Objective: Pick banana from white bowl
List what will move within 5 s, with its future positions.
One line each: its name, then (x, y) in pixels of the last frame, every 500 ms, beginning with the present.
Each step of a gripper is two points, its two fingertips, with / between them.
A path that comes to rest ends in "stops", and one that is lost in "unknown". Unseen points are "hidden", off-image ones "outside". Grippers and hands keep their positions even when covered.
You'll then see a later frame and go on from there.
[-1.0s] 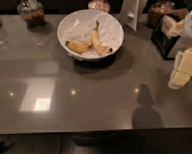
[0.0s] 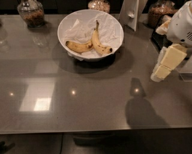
robot gripper: (156, 79)/(155, 74) (134, 68)/(134, 63) (121, 61)/(122, 56) (115, 56)/(116, 52) (102, 50)/(104, 45) (93, 47)/(97, 43) (90, 46)/(94, 42) (90, 48)/(95, 42) (91, 51)/(98, 44) (92, 52)/(99, 45) (95, 51)/(99, 46)

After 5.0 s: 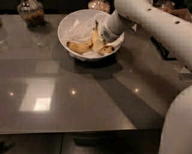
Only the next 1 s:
yellow banana with long stem: (99, 42) (98, 39) (97, 35)
robot gripper: (95, 51)/(99, 46) (92, 48)/(97, 43) (90, 42)/(95, 37)

